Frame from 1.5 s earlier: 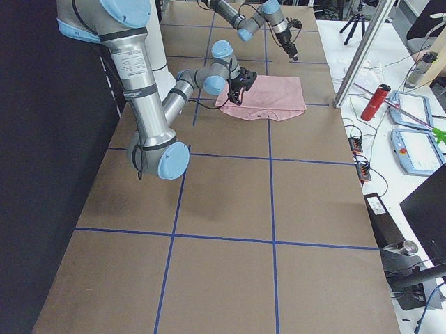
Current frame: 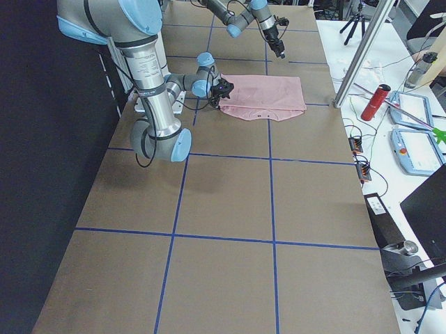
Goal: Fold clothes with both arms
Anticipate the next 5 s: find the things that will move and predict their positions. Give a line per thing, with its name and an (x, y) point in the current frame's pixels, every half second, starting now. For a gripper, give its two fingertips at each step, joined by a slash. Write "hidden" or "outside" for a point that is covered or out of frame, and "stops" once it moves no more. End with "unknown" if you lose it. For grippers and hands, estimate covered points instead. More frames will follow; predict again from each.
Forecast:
robot's left gripper: (278, 58)/(283, 59) (278, 58)/(283, 59) (278, 58)/(283, 59) (274, 59)/(279, 60) (240, 64)/(244, 65) (222, 71)/(225, 73) (220, 74)/(223, 77) (220, 74)/(223, 78) (219, 76)/(222, 79) (217, 77)/(219, 80) (217, 78)/(217, 78)
robot's right gripper: (228, 99)/(220, 109) (227, 101)/(219, 110) (225, 103)/(223, 106) (224, 102)/(224, 102) (224, 99)/(224, 100) stops

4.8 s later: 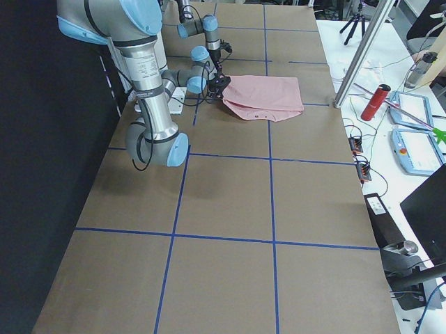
robot's left gripper: (216, 78)/(218, 79) (217, 77)/(217, 77) (217, 74)/(217, 74) (215, 68)/(215, 68) (223, 57)/(223, 57) (252, 60)/(252, 60) (267, 62)/(267, 62) (271, 64)/(271, 64) (290, 63)/(292, 65) (289, 48)/(291, 53) (288, 9)/(286, 14)
robot's right gripper: (222, 97)/(222, 98) (222, 98)/(222, 98) (220, 99)/(220, 99) (219, 95)/(219, 95) (231, 85)/(231, 86) (264, 85)/(264, 85) (279, 88)/(279, 88) (282, 93)/(282, 93) (307, 102)/(301, 109) (321, 114)/(313, 129) (329, 156)/(330, 175)

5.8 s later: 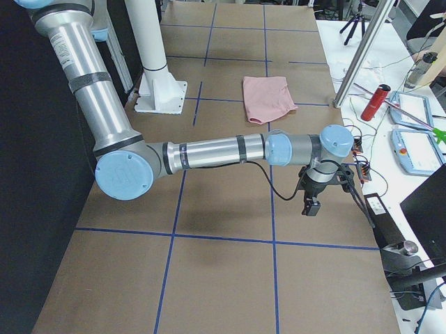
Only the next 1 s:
robot's right gripper: (294, 188)/(298, 212) (290, 187)/(294, 209) (281, 183)/(286, 205)

